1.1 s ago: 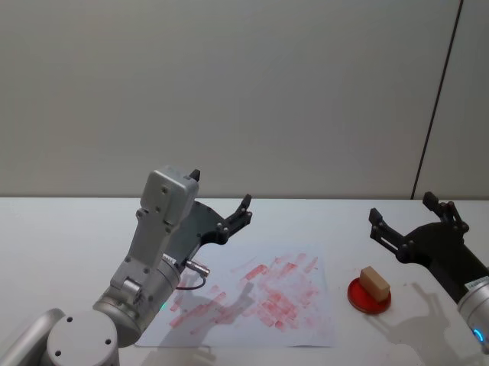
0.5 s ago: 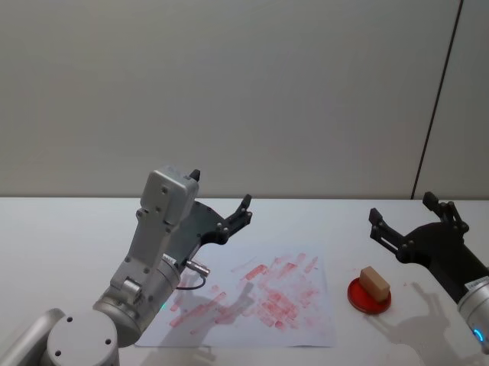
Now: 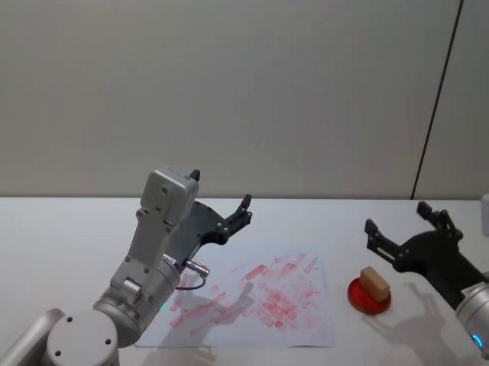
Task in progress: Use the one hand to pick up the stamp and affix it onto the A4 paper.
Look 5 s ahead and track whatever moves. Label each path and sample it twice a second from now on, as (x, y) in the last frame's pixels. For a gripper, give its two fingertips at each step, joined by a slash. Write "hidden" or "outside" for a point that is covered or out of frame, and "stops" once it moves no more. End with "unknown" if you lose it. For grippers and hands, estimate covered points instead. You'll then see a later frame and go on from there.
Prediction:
wooden block stamp: (374, 284) (374, 284) (374, 284) (374, 284) (373, 283) (365, 273) (336, 271) (318, 285) (316, 292) (316, 296) (322, 287)
robot's right gripper: (370, 226)/(419, 208) (364, 258)/(408, 236) (356, 279)/(397, 256) (356, 289)/(387, 271) (364, 284)/(378, 277) (361, 274)/(370, 269) (329, 269)/(337, 263) (310, 285)/(318, 279) (307, 297)/(315, 291) (308, 301)/(315, 294) (311, 285)/(319, 279)

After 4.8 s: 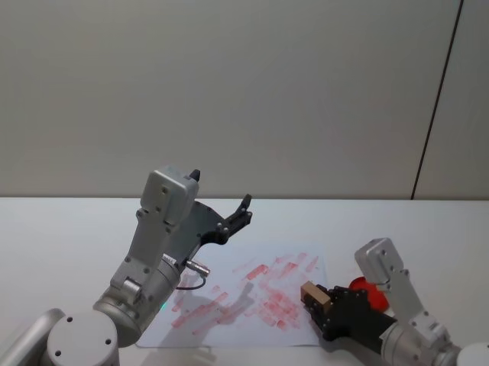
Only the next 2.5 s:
wooden block stamp: (316, 298) (331, 270) (349, 259) (367, 276) (372, 285) (373, 286)
robot's right gripper: (309, 299)/(317, 292) (321, 260)/(330, 254) (343, 257)/(352, 251) (360, 276)/(369, 271) (363, 287)/(378, 277) (353, 277)/(386, 258)

